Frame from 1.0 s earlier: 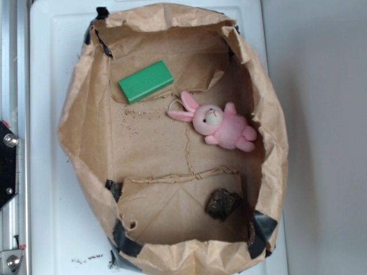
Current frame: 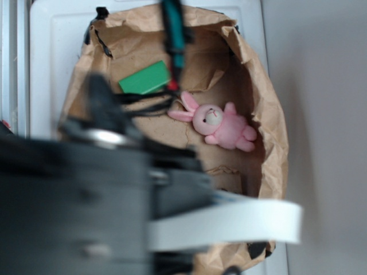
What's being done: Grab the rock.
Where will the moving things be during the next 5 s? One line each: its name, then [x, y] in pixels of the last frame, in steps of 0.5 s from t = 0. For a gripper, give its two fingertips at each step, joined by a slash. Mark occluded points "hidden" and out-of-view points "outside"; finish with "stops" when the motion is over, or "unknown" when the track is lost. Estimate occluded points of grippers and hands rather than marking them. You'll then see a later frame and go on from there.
black robot gripper: outside [204, 238]/[206, 135] [201, 188]/[204, 86] [194, 186]/[201, 87] [185, 188]/[198, 92] [175, 190]/[198, 101] [170, 195]/[194, 113] [176, 213]/[200, 138] [194, 227]/[216, 160] [206, 220]/[217, 183] [212, 219]/[220, 189]

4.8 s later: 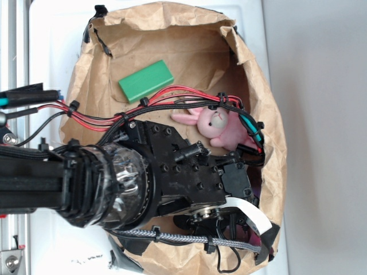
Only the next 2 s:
black robot gripper: [210, 219]/[218, 189] [216, 218]/[224, 188] [228, 212]/[235, 182] [220, 152]/[227, 121] [177, 136]/[185, 103]

